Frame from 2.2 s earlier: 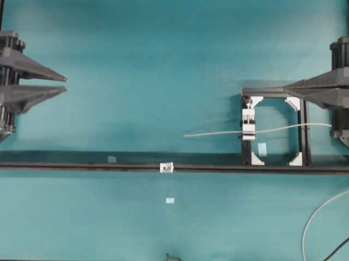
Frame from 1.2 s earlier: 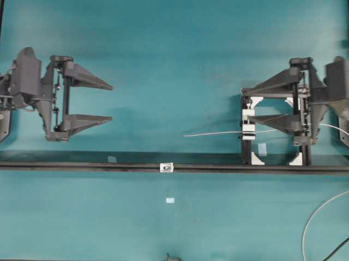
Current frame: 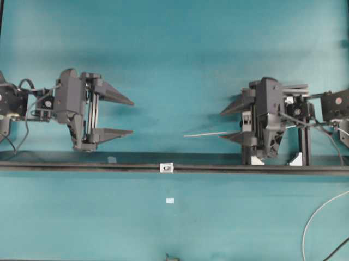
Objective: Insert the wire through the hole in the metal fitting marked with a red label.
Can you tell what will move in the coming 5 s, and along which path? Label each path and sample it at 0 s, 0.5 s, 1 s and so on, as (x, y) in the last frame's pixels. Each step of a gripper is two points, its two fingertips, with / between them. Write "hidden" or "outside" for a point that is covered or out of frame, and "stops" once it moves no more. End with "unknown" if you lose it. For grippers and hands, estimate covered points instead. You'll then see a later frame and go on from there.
thin white wire: (264, 131) (264, 131) (264, 131) (264, 131) (265, 131) (265, 131) (265, 131) (265, 128) (266, 122) (266, 131) (266, 138)
robot's left gripper: (133, 101)/(131, 135) (134, 101)/(132, 136) (134, 101)/(132, 136) (134, 101)/(132, 136) (134, 101)/(132, 136) (134, 101)/(133, 136) (134, 101)/(133, 136) (135, 98)/(134, 134) (133, 96)/(132, 133) (131, 109)/(127, 146) (125, 123)/(120, 159)
robot's right gripper: (224, 139)/(226, 113) (219, 140)/(221, 119) (221, 140)/(223, 120) (221, 139)/(223, 122) (221, 133)/(221, 130) (220, 132)/(220, 131) (219, 131)/(219, 130) (220, 126)/(220, 125) (226, 122)/(226, 121) (227, 136)/(227, 135) (227, 146)/(227, 145)

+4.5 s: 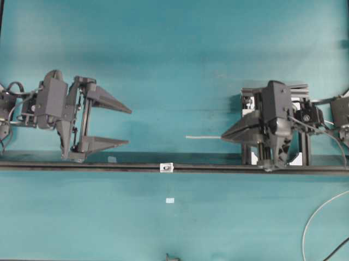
thin white wire: (266, 132) (266, 138) (265, 148) (265, 157) (266, 161) (266, 162) (266, 162) (265, 162) (264, 162) (263, 162) (261, 162)
robot's left gripper: (131, 109)/(127, 146) (125, 123)/(120, 159) (132, 136)/(125, 170) (138, 147)/(130, 181) (142, 148)/(134, 182) (145, 149)/(137, 183) (146, 152)/(139, 182) (143, 166)/(141, 172) stops
robot's right gripper: (227, 136)/(227, 135) (227, 146)/(228, 145) (227, 154)/(227, 153) (219, 167)/(219, 166) (221, 172)/(221, 171) (220, 173)/(220, 172) (220, 173)/(220, 172) (218, 172)/(218, 171) (215, 172)/(215, 171) (214, 171)/(214, 170) (211, 170)/(211, 169)

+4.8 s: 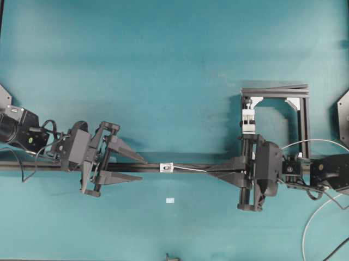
thin white wire: (261, 162) (261, 162) (258, 162) (256, 162) (253, 162) (251, 164) (250, 165) stops
robot's left gripper: (143, 166)/(141, 173) (143, 166)/(141, 173) (143, 166)/(141, 173) (143, 167)/(141, 173) (143, 167)/(141, 174) (143, 167)/(142, 174) (145, 167)/(143, 174) (152, 164)/(150, 170) (155, 164)/(153, 171) (155, 168)/(155, 168) (155, 169)/(155, 169)
robot's right gripper: (211, 171)/(212, 170) (210, 170)/(210, 169) (205, 168)/(206, 167) (199, 167)/(199, 166) (193, 167)/(194, 166) (188, 168)/(189, 167) (185, 169)/(185, 168) stops

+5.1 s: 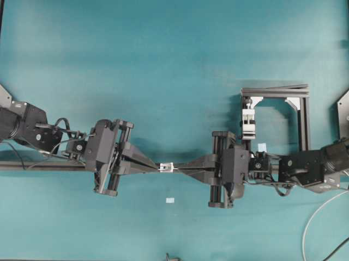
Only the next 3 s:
thin white wire: (248, 165) (248, 157) (240, 164) (233, 174) (232, 174) stops
robot's left gripper: (155, 169)/(155, 169) (155, 169)/(155, 169) (137, 172)/(137, 172) (113, 166)/(113, 166) (103, 164)/(103, 164) (104, 161)/(102, 167) (107, 145)/(98, 181)
robot's right gripper: (182, 168)/(183, 167) (180, 185)/(184, 150) (183, 184)/(187, 149) stops

